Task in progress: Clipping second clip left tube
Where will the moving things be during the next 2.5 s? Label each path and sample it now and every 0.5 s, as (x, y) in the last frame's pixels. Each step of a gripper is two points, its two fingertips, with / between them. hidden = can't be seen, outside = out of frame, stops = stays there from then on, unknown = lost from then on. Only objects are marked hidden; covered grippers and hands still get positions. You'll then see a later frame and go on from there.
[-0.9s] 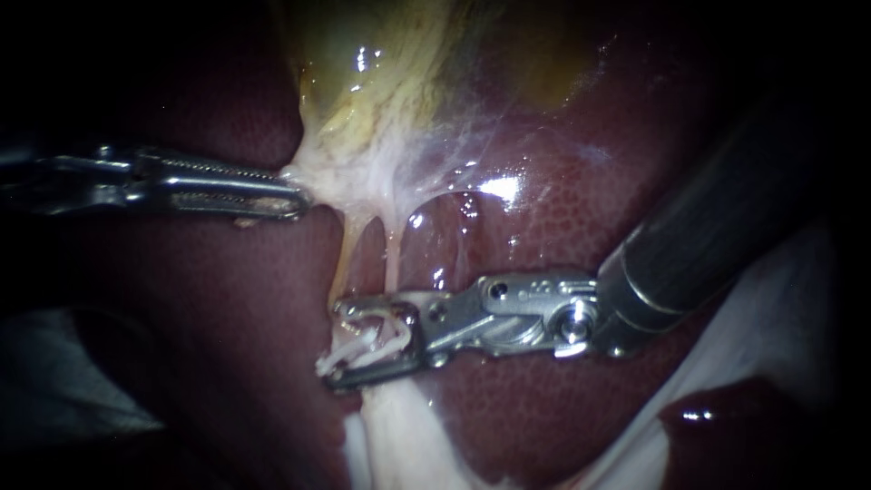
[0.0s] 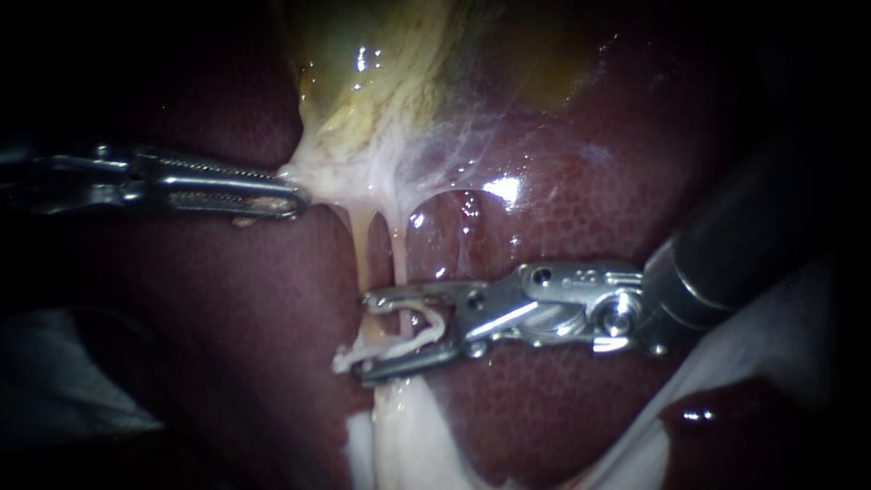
white surgical clip: (395, 333) (395, 333) (396, 333) (381, 338) (368, 351) (363, 369)
right gripper: (365, 299)/(361, 377) (372, 302)/(365, 372) (380, 304)/(369, 368) (347, 315)/(342, 380) (319, 330)/(320, 399) (314, 350)/(315, 393)

